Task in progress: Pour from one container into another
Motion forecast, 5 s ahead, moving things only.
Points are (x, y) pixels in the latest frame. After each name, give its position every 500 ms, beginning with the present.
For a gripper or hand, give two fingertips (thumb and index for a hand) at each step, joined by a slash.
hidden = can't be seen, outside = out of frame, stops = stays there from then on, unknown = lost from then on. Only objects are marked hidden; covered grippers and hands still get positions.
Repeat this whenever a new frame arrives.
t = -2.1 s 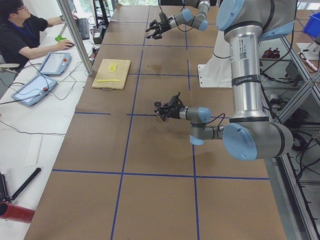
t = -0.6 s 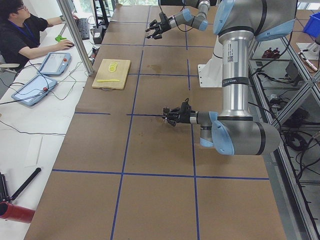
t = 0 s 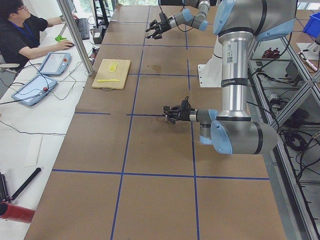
hand on the left: (74, 20)/(78, 19) (74, 20)/(78, 19) (74, 20)/(78, 19) (75, 21)/(80, 19) (77, 22)/(83, 21) (78, 23)/(85, 22) (76, 21)/(81, 20) (63, 17)/(65, 15) (45, 12)/(42, 9) (29, 8)/(23, 4) (32, 12)/(27, 8)
robot's left gripper: (162, 115)/(163, 112) (163, 114)/(164, 112) (163, 115)/(164, 113) (163, 115)/(164, 113) (163, 115)/(164, 113) (163, 115)/(164, 113) (163, 115)/(164, 112) (163, 117)/(167, 109) (162, 115)/(167, 105) (162, 112)/(167, 101) (159, 108)/(165, 98)

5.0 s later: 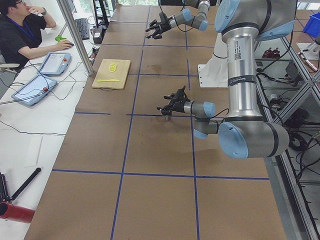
small clear glass: (149, 34) (149, 34) (149, 34) (149, 34) (149, 34) (149, 34) (150, 34) (152, 35) (157, 36) (161, 38) (163, 38)
hand on the left: (32, 12)/(27, 8) (31, 12)/(27, 8) (39, 11)/(36, 8) (48, 11)/(47, 8) (57, 11)/(58, 8) (49, 11)/(49, 7) (38, 11)/(35, 7) (31, 11)/(27, 7) stops
robot's left gripper: (159, 109)/(165, 98) (146, 107)/(155, 99) (133, 120)/(144, 115) (121, 147)/(134, 140) (128, 170)/(137, 154) (148, 183)/(151, 164) (147, 181)/(150, 162) (146, 180)/(149, 161) (146, 179)/(149, 160) stops
robot's right gripper: (147, 38)/(145, 33) (147, 39)/(145, 33) (147, 39)/(145, 33) (147, 39)/(145, 33) (147, 39)/(145, 33) (147, 38)/(145, 33) (147, 38)/(145, 33) (150, 38)/(148, 33) (155, 41)/(154, 37) (159, 42)/(159, 38) (160, 41)/(160, 37)

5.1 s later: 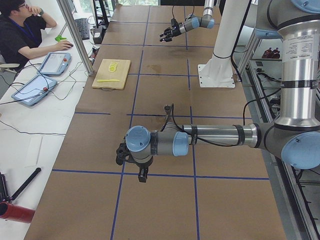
robot's right gripper: (160, 41)/(160, 37) (161, 43)/(161, 40) (162, 45)/(162, 42) (163, 46)/(163, 43) (163, 47)/(163, 42) (164, 47)/(164, 41) (164, 46)/(163, 40) (163, 43)/(162, 37) (159, 41)/(158, 35) (154, 39)/(153, 33) (152, 31)/(151, 26)

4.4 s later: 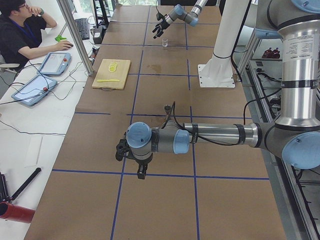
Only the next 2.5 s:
robot's right gripper: (155, 40)/(154, 34) (152, 32)/(151, 27) (153, 17)/(151, 12) (159, 7)/(157, 2) (162, 5)/(160, 1) (162, 5)/(161, 1)

